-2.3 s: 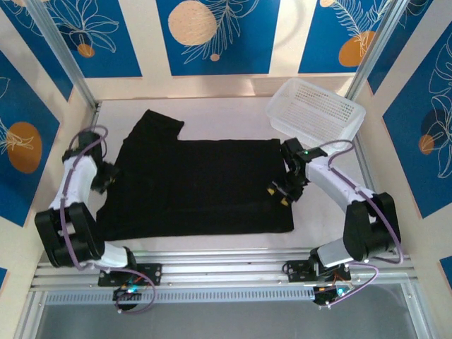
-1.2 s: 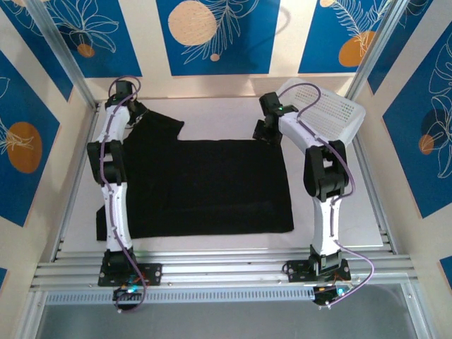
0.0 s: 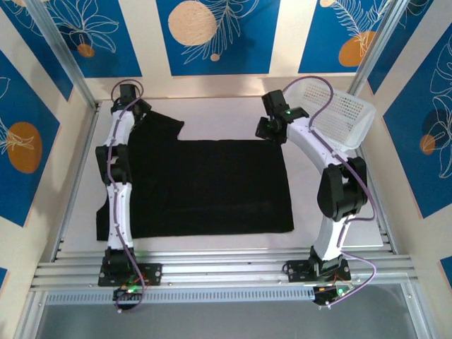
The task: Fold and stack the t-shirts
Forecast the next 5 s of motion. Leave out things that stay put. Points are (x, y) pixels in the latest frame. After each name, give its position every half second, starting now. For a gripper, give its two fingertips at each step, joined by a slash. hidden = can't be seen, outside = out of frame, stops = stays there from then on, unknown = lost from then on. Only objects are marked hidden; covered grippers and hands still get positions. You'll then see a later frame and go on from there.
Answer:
robot's left gripper: (140, 117)/(147, 108) (148, 118)/(153, 110) (152, 125)/(152, 125) (147, 111)/(147, 111) (147, 112)/(147, 112) (146, 111)/(146, 111) (144, 113)/(144, 113) (133, 117)/(133, 117) (128, 126)/(128, 126) (124, 125)/(124, 125) (120, 125)/(120, 125)
robot's right gripper: (262, 132)/(273, 135) (263, 137)/(273, 140) (265, 140)/(275, 143) (271, 143)/(280, 145) (274, 137)/(283, 139) (272, 136)/(281, 138) (264, 133)/(276, 134) (267, 134)/(279, 135) (268, 137)/(279, 138) (267, 137)/(278, 138) (261, 130)/(270, 130)

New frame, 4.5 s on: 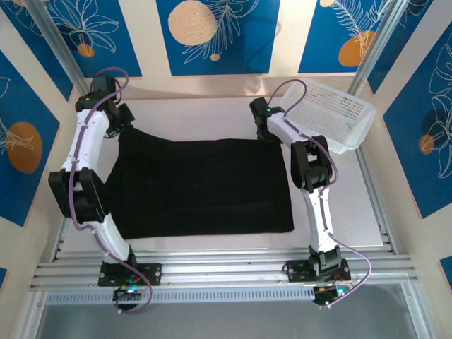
robot's left gripper: (124, 125)/(124, 125) (120, 125)/(120, 125) (121, 125)/(121, 125) (107, 127)/(107, 127) (105, 127)/(105, 127) (107, 127)/(107, 127) (110, 126)/(110, 126) (118, 122)/(118, 122) (120, 117)/(120, 117) (123, 126)/(123, 126) (114, 148)/(114, 148)
robot's right gripper: (268, 138)/(279, 139) (260, 129)/(269, 129) (270, 135)/(280, 135) (263, 128)/(274, 129) (252, 132)/(263, 134) (250, 140)/(260, 141) (259, 140)/(259, 140) (264, 130)/(265, 130) (272, 135)/(272, 135) (276, 131)/(277, 131) (278, 144)/(279, 144)

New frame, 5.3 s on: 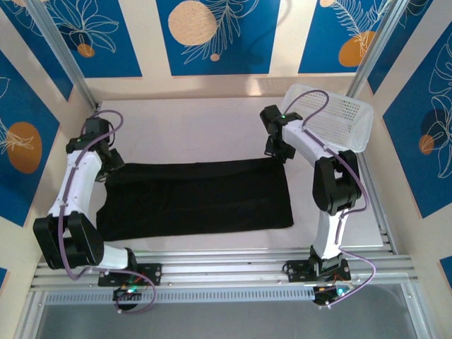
robot's left gripper: (110, 170)/(110, 170) (103, 193)/(103, 193) (105, 216)/(105, 216) (107, 225)/(107, 225) (111, 234)/(111, 234) (114, 233)/(114, 233) (113, 229)/(113, 229) (112, 225)/(112, 225) (105, 219)/(118, 210) (120, 210)/(129, 200) (131, 212)/(135, 208)
robot's right gripper: (282, 156)/(282, 156) (285, 171)/(286, 171) (286, 182)/(287, 183) (289, 181)/(289, 181) (288, 193)/(289, 193) (286, 194)/(292, 195) (277, 184)/(291, 186) (275, 183)/(290, 184) (273, 184)/(287, 185) (264, 180)/(275, 180) (263, 185)/(273, 184)

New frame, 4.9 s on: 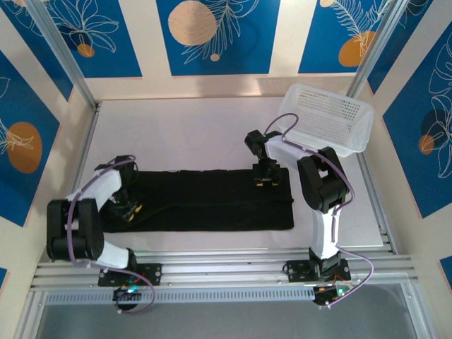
black t-shirt with floral print: (196, 201) (200, 191) (201, 182) (202, 182) (216, 172) stops
robot's left gripper: (131, 217)/(135, 212) (137, 177)/(141, 173) (151, 131)/(162, 123) (156, 160)/(161, 153) (188, 131)/(193, 125) (202, 128)/(211, 118) (178, 160)/(190, 151) (176, 241)/(189, 232) (186, 243)/(192, 239) (187, 244)/(193, 240) (192, 241)/(192, 241)
robot's right gripper: (263, 183)/(273, 183) (264, 197)/(274, 196) (252, 206)/(263, 209) (237, 186)/(247, 186) (238, 185)/(249, 187) (237, 191)/(248, 195) (254, 184)/(267, 192) (255, 224)/(268, 232) (252, 233)/(264, 239) (252, 239)/(258, 242) (253, 241)/(253, 242)

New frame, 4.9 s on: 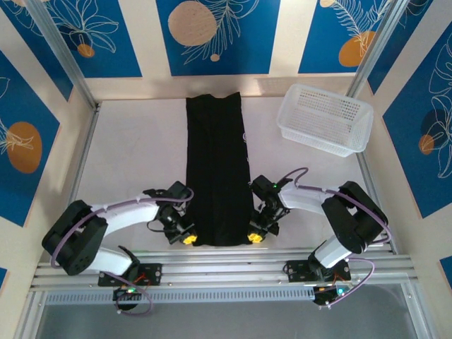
black t-shirt with floral print: (219, 172) (219, 172) (218, 164) (217, 153) (217, 146) (217, 144) (217, 144) (217, 144) (217, 143) (217, 158) (217, 178)
robot's left gripper: (193, 240)/(193, 240) (191, 239)/(191, 239) (195, 212)/(195, 212) (190, 181)/(190, 181) (191, 156)/(191, 156) (187, 150)/(193, 143) (174, 160)/(183, 151) (186, 196)/(192, 186) (193, 185)/(193, 185) (189, 176)/(189, 176) (181, 208)/(181, 208)
robot's right gripper: (252, 239)/(253, 240) (252, 237)/(252, 238) (252, 213)/(252, 213) (243, 172)/(243, 172) (242, 150)/(243, 150) (239, 140)/(247, 146) (249, 146)/(261, 154) (243, 180)/(254, 189) (245, 180)/(247, 181) (247, 175)/(247, 175) (252, 211)/(253, 211)

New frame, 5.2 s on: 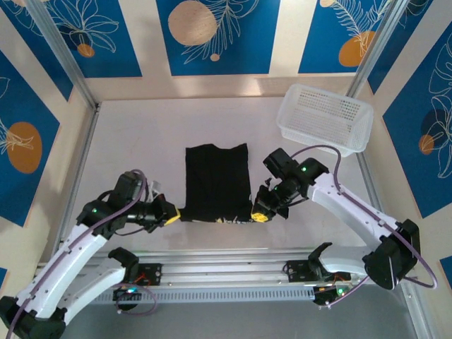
black t-shirt with floral print: (218, 186) (220, 187) (220, 171) (220, 165) (220, 165) (210, 160) (175, 145) (140, 127) stops
robot's left gripper: (179, 215)/(179, 215) (183, 185)/(183, 185) (190, 147)/(190, 147) (176, 152)/(184, 142) (185, 178)/(195, 167) (190, 165)/(190, 165) (149, 141)/(149, 141) (118, 125)/(119, 124) (103, 130)/(119, 112) (111, 142)/(131, 124) (113, 183)/(140, 177)
robot's right gripper: (255, 217)/(255, 217) (254, 184)/(255, 185) (241, 140)/(244, 143) (251, 137)/(262, 145) (256, 168)/(267, 176) (257, 171)/(268, 179) (259, 170)/(269, 178) (259, 165)/(270, 173) (261, 137)/(274, 147) (279, 124)/(297, 137) (287, 169)/(311, 172)

